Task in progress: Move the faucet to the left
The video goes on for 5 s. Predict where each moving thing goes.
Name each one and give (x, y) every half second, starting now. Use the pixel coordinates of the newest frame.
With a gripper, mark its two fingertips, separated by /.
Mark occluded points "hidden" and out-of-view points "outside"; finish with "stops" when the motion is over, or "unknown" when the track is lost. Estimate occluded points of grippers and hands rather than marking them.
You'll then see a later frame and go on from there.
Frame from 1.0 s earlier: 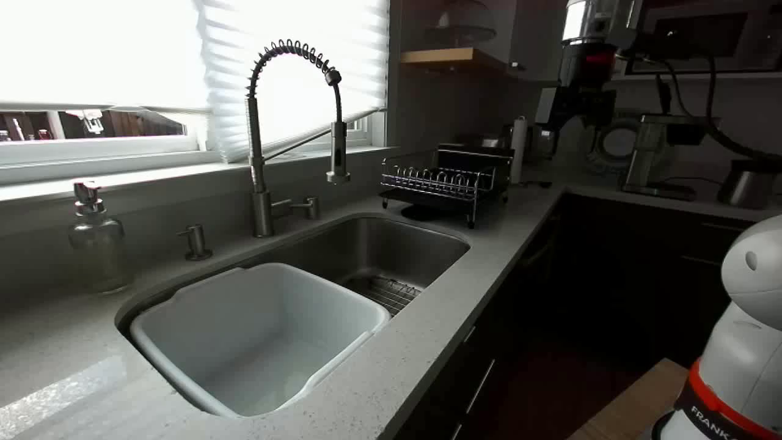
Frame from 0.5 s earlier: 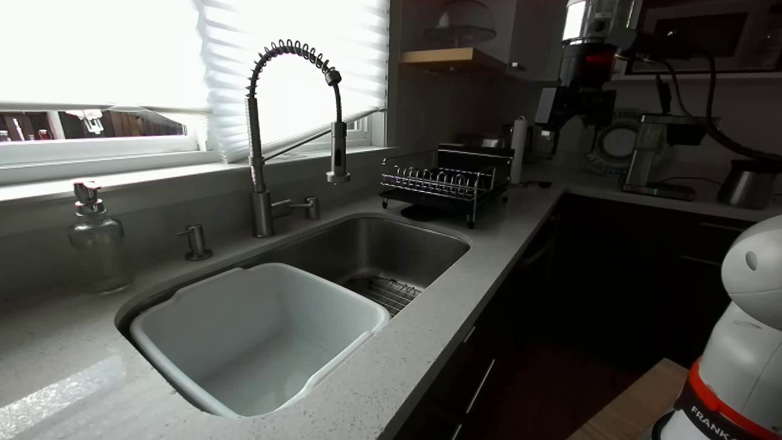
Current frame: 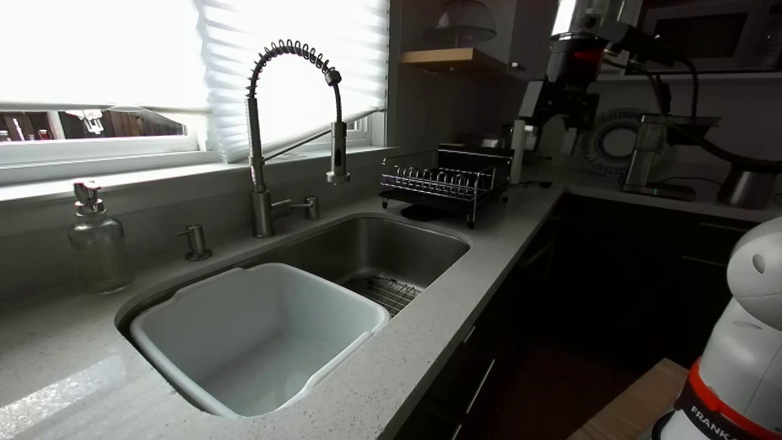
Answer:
spring-neck metal faucet: (295, 134) (295, 134) (295, 134) (295, 134) (295, 134) (295, 134) (292, 134) (280, 134) (272, 133) stops
gripper: (565, 156)/(532, 154) (481, 160)/(449, 143) (433, 160)/(403, 131) (398, 147)/(378, 118) (365, 130)/(360, 120) (351, 122)/(350, 122) (338, 132)/(338, 131) (311, 125)/(311, 125) (282, 128)/(282, 127) (275, 153)/(275, 153) (313, 160)/(312, 160)

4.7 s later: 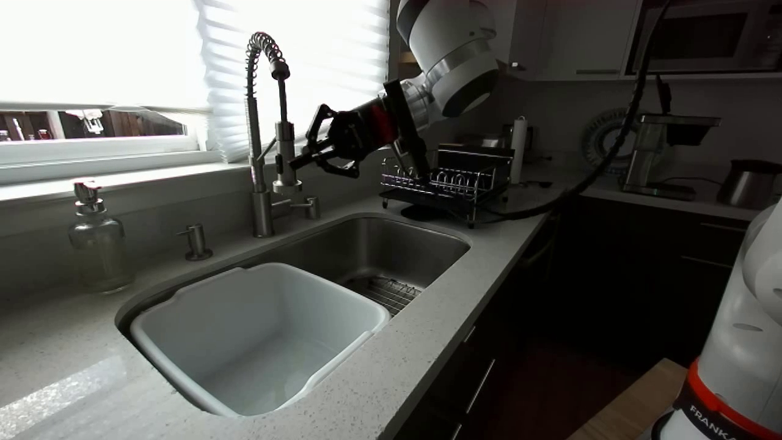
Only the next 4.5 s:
spring-neck metal faucet: (271, 133) (271, 133) (271, 133) (270, 133) (265, 133) (252, 133) stops
gripper: (291, 169)/(291, 169) (321, 149)/(321, 148) (320, 147)/(320, 146) (300, 150)/(300, 149) (281, 147)/(281, 147) (252, 155)/(251, 155) (239, 169)/(239, 168) (301, 197)/(292, 189) (385, 167)/(352, 150) (430, 141)/(398, 132)

